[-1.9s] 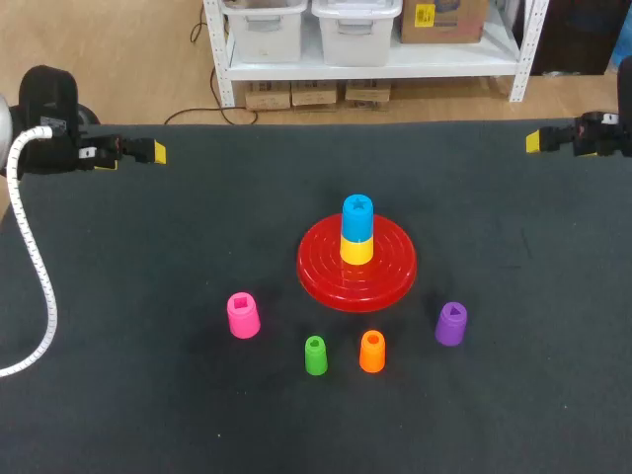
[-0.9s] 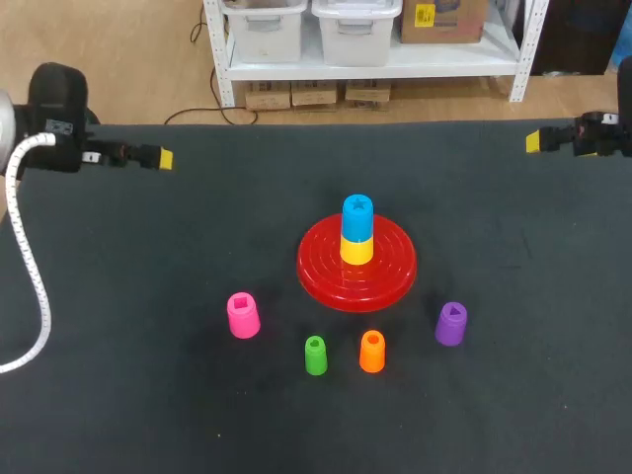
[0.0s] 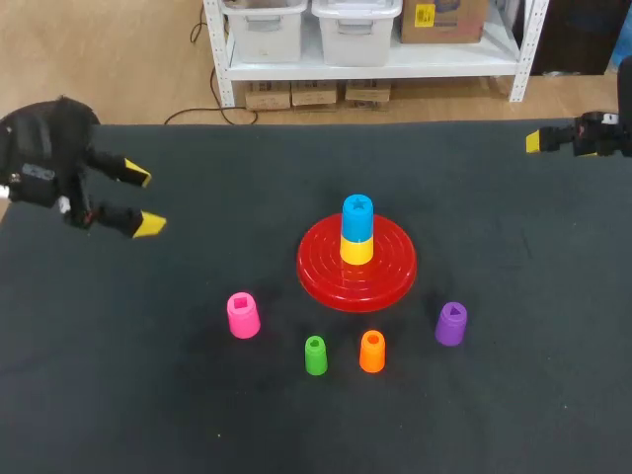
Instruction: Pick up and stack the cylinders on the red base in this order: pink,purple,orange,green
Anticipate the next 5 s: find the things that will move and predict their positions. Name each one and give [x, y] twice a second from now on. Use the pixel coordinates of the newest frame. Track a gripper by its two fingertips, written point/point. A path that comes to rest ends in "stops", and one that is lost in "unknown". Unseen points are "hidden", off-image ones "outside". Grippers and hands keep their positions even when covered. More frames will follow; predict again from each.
left gripper: [165, 221]/[149, 182] [128, 263]/[136, 207] [119, 296]/[130, 238] [125, 296]/[136, 240] stops
right gripper: [527, 144]/[575, 151] [527, 144]/[575, 151] [527, 144]/[575, 151] [527, 144]/[575, 151] [525, 139]/[572, 141] [481, 148]/[523, 134] [427, 162]/[463, 129] [358, 193]/[382, 143] [280, 245]/[284, 183] [256, 272]/[247, 218] [261, 271]/[251, 222]

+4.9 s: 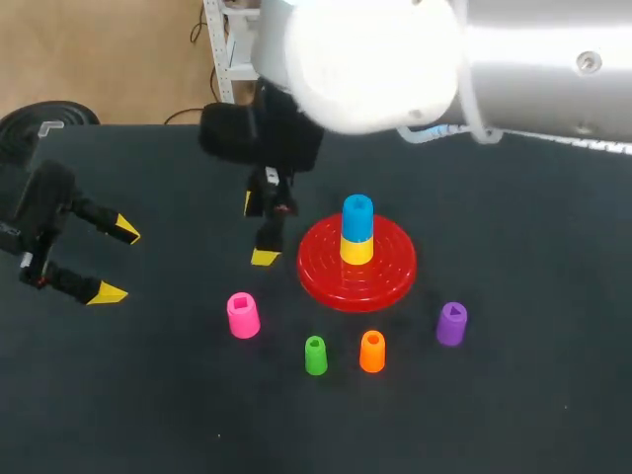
pink cylinder: [243, 315] [243, 315] [243, 315] [243, 315] [243, 315] [243, 315] [243, 315] [244, 317] [243, 310] [242, 284] [262, 224]
right gripper: [262, 264]/[252, 215] [256, 300]/[247, 247] [251, 330]/[243, 274] [249, 336]/[242, 280] [248, 343]/[241, 287] [246, 348]/[239, 291] [247, 349]/[240, 292] [244, 333]/[242, 309] [243, 324]/[241, 300] [242, 296]/[241, 274] [261, 236]/[260, 215]

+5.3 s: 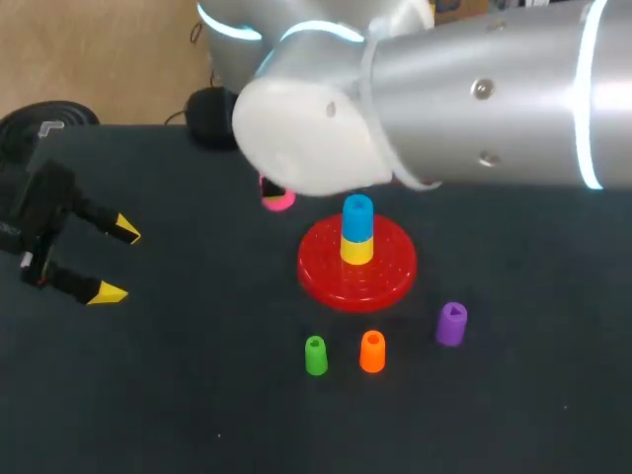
pink cylinder: [276, 188] [305, 187] [334, 186] [357, 185] [357, 186] [352, 189] [357, 191] stops
right gripper: [275, 199]/[275, 179] [301, 198]/[303, 178] [328, 196]/[331, 177] [350, 195]/[354, 176] [351, 195]/[355, 177] [346, 199]/[351, 180] [352, 199]/[355, 181] [354, 200]/[357, 182] [352, 206]/[356, 187] [352, 207]/[356, 188] [343, 211]/[355, 170]

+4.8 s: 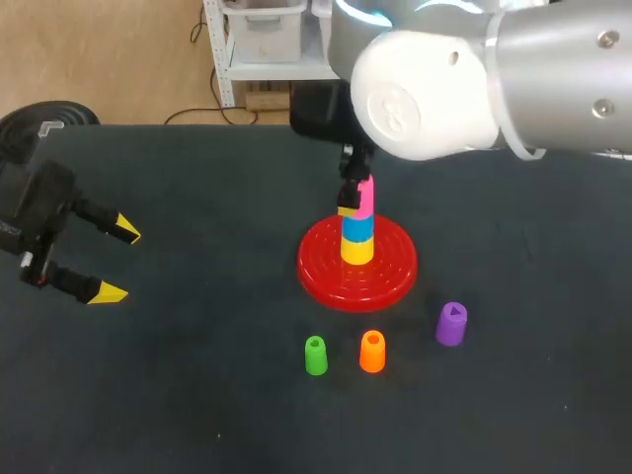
right gripper: [347, 215]/[358, 178] [338, 205]/[351, 159] [357, 244]/[369, 194] [408, 281]/[424, 231] [437, 310]/[455, 258] [439, 336]/[455, 282] [438, 347]/[454, 292] [438, 354]/[453, 299] [439, 357]/[454, 302] stops

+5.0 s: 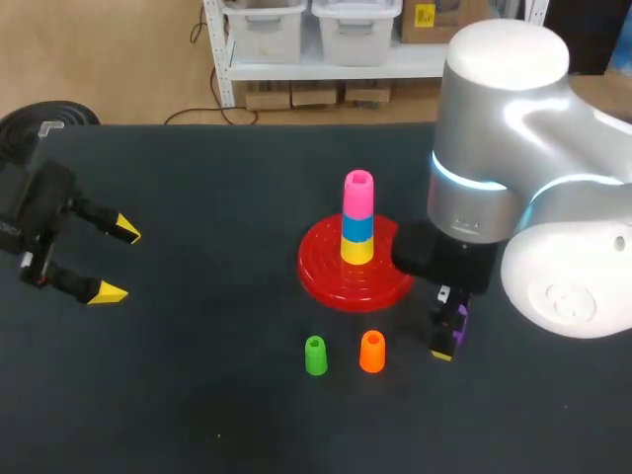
purple cylinder: [451, 324] [451, 324] [448, 322] [444, 321] [434, 287] [418, 210] [386, 183] [366, 168] [364, 168] stops
right gripper: [441, 359]/[456, 303] [441, 356]/[456, 302] [440, 344]/[451, 306] [438, 331]/[445, 310] [428, 296]/[436, 276] [413, 220]/[419, 200] [381, 194]/[386, 174] [361, 178]/[365, 158] [359, 177]/[363, 158] stops

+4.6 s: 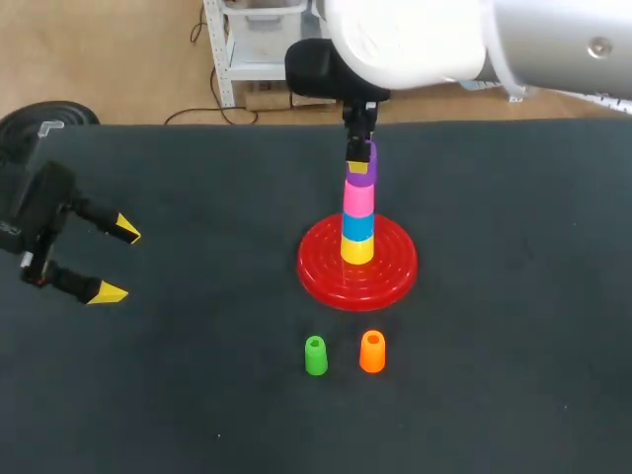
right gripper: [357, 173]/[360, 154] [355, 176]/[357, 158] [352, 180]/[354, 161] [349, 184]/[354, 156] [346, 188]/[353, 151] [344, 193]/[353, 146] [348, 256]/[357, 201] [348, 303]/[359, 245] [350, 333]/[363, 274] [354, 360]/[367, 301] [357, 387]/[371, 328]

